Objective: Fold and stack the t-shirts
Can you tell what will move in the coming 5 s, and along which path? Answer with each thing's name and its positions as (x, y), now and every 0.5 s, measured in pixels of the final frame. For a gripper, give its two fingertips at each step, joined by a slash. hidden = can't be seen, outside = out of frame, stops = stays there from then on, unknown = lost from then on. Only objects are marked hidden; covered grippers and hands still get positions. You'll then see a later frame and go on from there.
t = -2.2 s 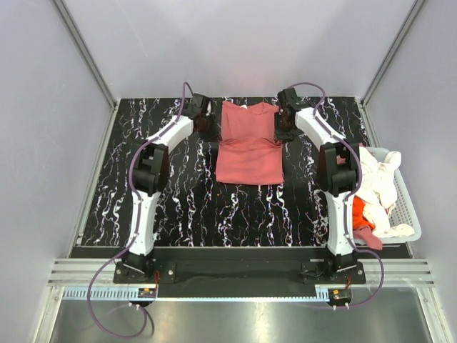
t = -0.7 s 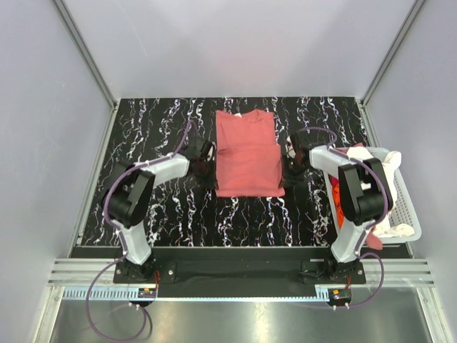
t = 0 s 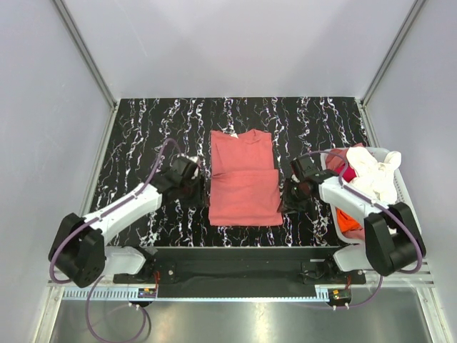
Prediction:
salmon-pink t-shirt: (244, 180) (244, 180) (244, 180) (244, 180) (244, 180) (244, 181) (243, 181) (243, 182) (244, 184) (243, 180) (241, 166)
robot's left gripper: (199, 205)/(209, 204) (218, 184)/(226, 183) (206, 169)/(216, 168) (200, 205)/(214, 204) (203, 222)/(216, 219) (214, 221)/(214, 221) (207, 223)/(216, 221) (208, 228)/(216, 225) (211, 229)/(211, 229) (213, 215)/(213, 215) (206, 158)/(206, 158)
robot's right gripper: (279, 211)/(282, 212) (280, 187)/(281, 188) (276, 166)/(279, 166) (284, 194)/(292, 198) (279, 213)/(287, 220) (277, 219)/(284, 224) (275, 218)/(280, 222) (275, 222)/(280, 226) (280, 226)/(280, 226) (288, 211)/(288, 211) (275, 153)/(275, 153)

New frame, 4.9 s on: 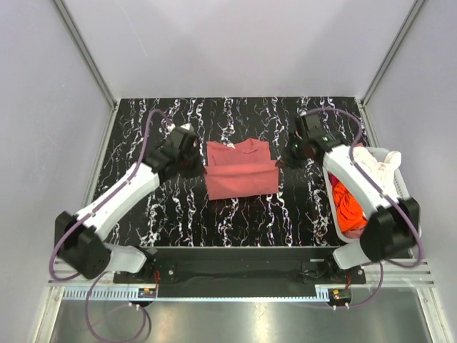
salmon-pink t-shirt: (241, 170) (241, 154) (239, 145) (240, 150) (245, 171) (247, 173) (245, 161) (240, 156) stops
robot's left gripper: (205, 172)/(205, 172) (209, 134)/(209, 134) (205, 127)/(205, 127) (207, 150)/(207, 150) (209, 203)/(209, 203) (212, 184)/(212, 184) (209, 138)/(209, 138) (200, 135)/(208, 131) (200, 135)/(206, 132) (206, 144)/(212, 141) (206, 142)/(211, 140)
robot's right gripper: (278, 166)/(278, 166) (271, 133)/(271, 133) (267, 125)/(267, 125) (280, 145)/(280, 145) (290, 207)/(290, 207) (294, 183)/(294, 183) (279, 132)/(279, 132) (266, 131)/(271, 134) (276, 136)/(278, 137) (273, 147)/(278, 150) (271, 156)/(271, 156)

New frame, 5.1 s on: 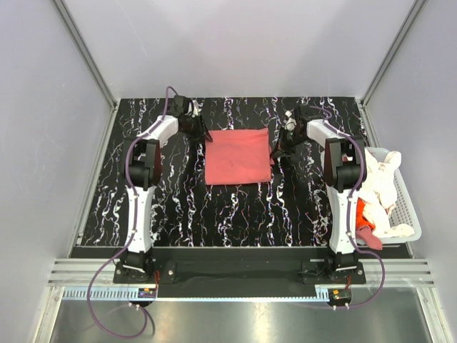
robot's left gripper: (206, 143)/(211, 140) (205, 144)/(211, 140) (193, 135)/(202, 131) (197, 162)/(206, 158) (195, 179)/(205, 175) (203, 163)/(213, 159) (204, 173)/(214, 169) (206, 172)/(216, 168) (218, 142)/(227, 139) (253, 166)/(266, 168) (250, 165)/(262, 168)
robot's right gripper: (271, 158)/(271, 158) (265, 162)/(269, 165) (269, 153)/(277, 157) (266, 166)/(270, 168) (265, 166)/(265, 166) (271, 158)/(274, 159) (261, 139)/(262, 140) (261, 136)/(263, 138) (272, 142)/(275, 144) (276, 156)/(279, 157) (274, 165)/(276, 167)

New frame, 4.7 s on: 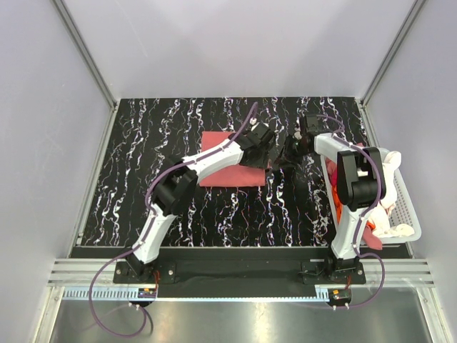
robot's left gripper: (250, 165)/(262, 167) (251, 164)/(264, 166) (256, 162)/(267, 164) (259, 167)/(259, 167) (260, 164)/(260, 164) (262, 161)/(262, 161) (263, 162)/(265, 162) (255, 155)/(264, 156) (227, 151)/(236, 150) (218, 153)/(226, 152) (207, 165)/(216, 164)
robot's right gripper: (275, 164)/(278, 165) (271, 161)/(273, 163) (268, 162)/(271, 164) (266, 162)/(266, 162) (263, 163)/(263, 163) (259, 160)/(259, 160) (258, 161)/(260, 164) (267, 162)/(272, 165) (264, 152)/(271, 156) (261, 159)/(265, 161) (262, 162)/(262, 162)

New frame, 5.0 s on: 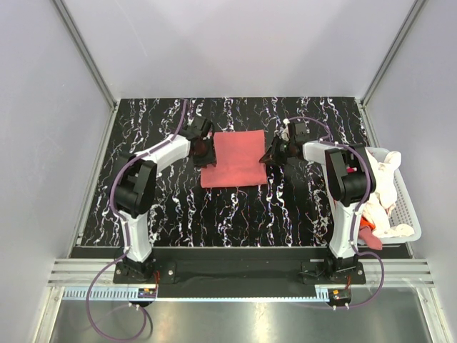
salmon-pink t-shirt: (233, 159) (233, 159) (233, 159) (233, 159) (233, 159) (234, 159) (233, 158) (219, 152) (177, 137) (150, 128) (148, 127)
robot's left gripper: (207, 166)/(215, 164) (206, 158)/(215, 156) (203, 169)/(212, 168) (203, 168)/(212, 166) (198, 175)/(208, 173) (196, 157)/(204, 155) (207, 161)/(208, 160) (196, 149)/(196, 149) (152, 134)/(152, 134) (126, 127)/(127, 127) (115, 124)/(128, 119)
robot's right gripper: (261, 162)/(262, 162) (266, 157)/(267, 158) (262, 172)/(263, 172) (263, 165)/(264, 166) (264, 178)/(265, 179) (265, 164)/(268, 165) (266, 161)/(269, 162) (267, 161)/(270, 162) (267, 156)/(271, 157) stops

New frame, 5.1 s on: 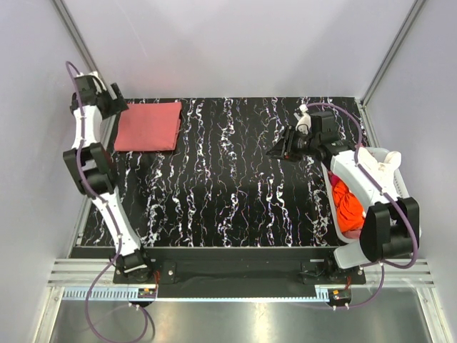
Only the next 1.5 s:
robot's left gripper: (109, 116)/(128, 107) (190, 135)/(211, 134) (209, 154)/(228, 165) unknown
robot's right gripper: (267, 154)/(271, 156) (273, 149)/(290, 153) (284, 155)/(302, 162) unknown

